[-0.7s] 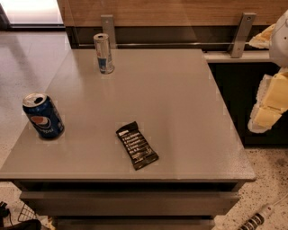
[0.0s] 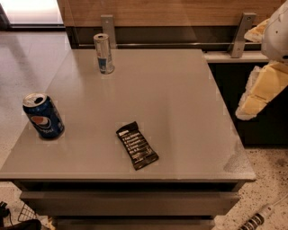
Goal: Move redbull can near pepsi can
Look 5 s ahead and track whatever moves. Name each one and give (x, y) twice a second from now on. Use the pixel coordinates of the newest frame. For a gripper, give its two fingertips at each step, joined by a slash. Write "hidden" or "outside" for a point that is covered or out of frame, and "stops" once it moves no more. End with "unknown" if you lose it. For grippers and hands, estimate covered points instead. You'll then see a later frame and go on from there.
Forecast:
white robot gripper with yellow fingers: (241, 115)/(245, 36) (212, 102)/(227, 36) (182, 89)/(208, 36) (160, 79)/(193, 35) (153, 77)/(185, 35) (135, 71)/(164, 35) (110, 64)/(139, 36) (98, 61)/(126, 36) (94, 59)/(118, 37) (96, 53)/(108, 41) (96, 51)/(107, 42)

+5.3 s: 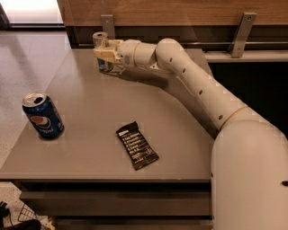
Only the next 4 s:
slim silver and blue Red Bull can: (103, 52) (103, 50) (106, 45) (104, 59) (93, 83) (83, 101) (78, 108) (75, 112) (75, 112)
white robot gripper with yellow fingers: (95, 52)/(105, 42) (95, 49)/(106, 40) (98, 44)/(109, 35) (93, 58)/(107, 47) (82, 84)/(97, 69) (71, 105)/(87, 86) (66, 113)/(82, 92) (62, 119)/(78, 95) (59, 120)/(78, 93)

